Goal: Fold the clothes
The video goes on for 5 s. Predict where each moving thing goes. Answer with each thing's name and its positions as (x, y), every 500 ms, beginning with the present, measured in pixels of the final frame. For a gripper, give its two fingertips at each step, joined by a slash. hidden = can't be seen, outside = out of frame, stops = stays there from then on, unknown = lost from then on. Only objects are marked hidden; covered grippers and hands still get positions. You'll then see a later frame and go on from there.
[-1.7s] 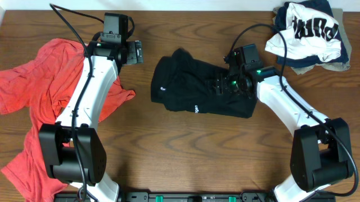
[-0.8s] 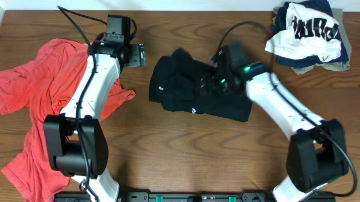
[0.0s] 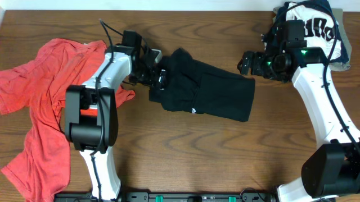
left gripper: (161, 85)/(144, 71) (168, 88)/(151, 76) (165, 85)/(149, 73) (162, 85)/(147, 71) (162, 85)/(151, 74) (161, 81)/(155, 76) (157, 79)/(148, 76) (144, 73)/(124, 70) (164, 81)/(148, 72) (171, 87)/(157, 77) (164, 84)/(161, 81)
right gripper: (241, 70)/(268, 67) (241, 71)/(268, 68) (241, 71)/(268, 68) (242, 72)/(268, 69) (242, 72)/(268, 69) (242, 72)/(268, 69) (240, 73)/(265, 70) (236, 76)/(256, 71) (237, 79)/(255, 73) (241, 79)/(255, 75) (240, 79)/(252, 75)

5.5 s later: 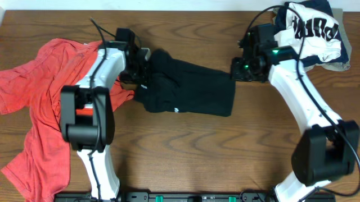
black garment with white logo: (183, 86) (175, 86) (190, 87) (204, 91) (206, 91) (206, 91) (206, 91) (206, 91) (207, 91) (208, 91) (213, 91)
left gripper: (144, 80)/(141, 78) (139, 77)/(136, 76) (175, 80)/(172, 78) (213, 94)/(207, 89) (210, 91)/(193, 80) (168, 47)/(136, 40) (131, 39)/(90, 39) stops
right gripper: (233, 77)/(245, 74) (217, 88)/(219, 85) (218, 91)/(221, 88) (230, 81)/(238, 77) (266, 50)/(288, 45) (237, 64)/(259, 57) (193, 86)/(208, 76) (199, 91)/(208, 86) (210, 92)/(217, 88) (222, 93)/(227, 91) (227, 86)/(233, 84)

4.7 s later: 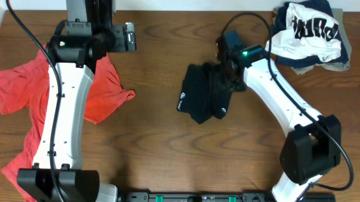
black garment with white logo: (209, 90) (216, 92) (223, 93) (222, 94) (216, 94) (194, 93) (199, 65) (231, 28) (283, 15) (308, 15) (313, 16)
right gripper: (224, 85)/(228, 83) (230, 87)/(237, 84) (237, 89)/(245, 85) (229, 92)/(241, 83) (227, 87)/(235, 76) (213, 85)/(215, 78) (220, 63)/(221, 57) (253, 31)/(255, 26) (300, 16)/(303, 13) (318, 21)/(322, 19) (320, 21)/(326, 18)

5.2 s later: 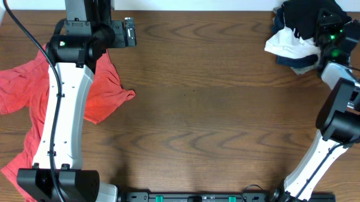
left gripper: (132, 36)/(92, 36) (132, 36)/(92, 36) (137, 39)/(99, 39) stops
right gripper: (319, 19)/(326, 16) (336, 17)/(348, 8) (334, 10)/(351, 4) (333, 19)/(350, 14) (303, 27)/(327, 23) (313, 21)/(339, 19) (331, 37)/(356, 37) (333, 48)/(359, 48) (309, 46)/(341, 43) (280, 78)/(317, 73) (263, 108)/(297, 106)

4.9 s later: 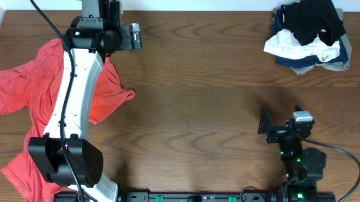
left gripper: (137, 40)/(100, 40) (137, 40)/(100, 40) (137, 40)/(100, 40) (137, 40)/(100, 40) (134, 41)/(96, 41) (125, 90)/(90, 90) (123, 103)/(90, 104) (123, 106)/(91, 107) (123, 108)/(92, 110) stops
right gripper: (263, 108)/(298, 105) (261, 111)/(295, 109) (259, 115)/(293, 112) stops

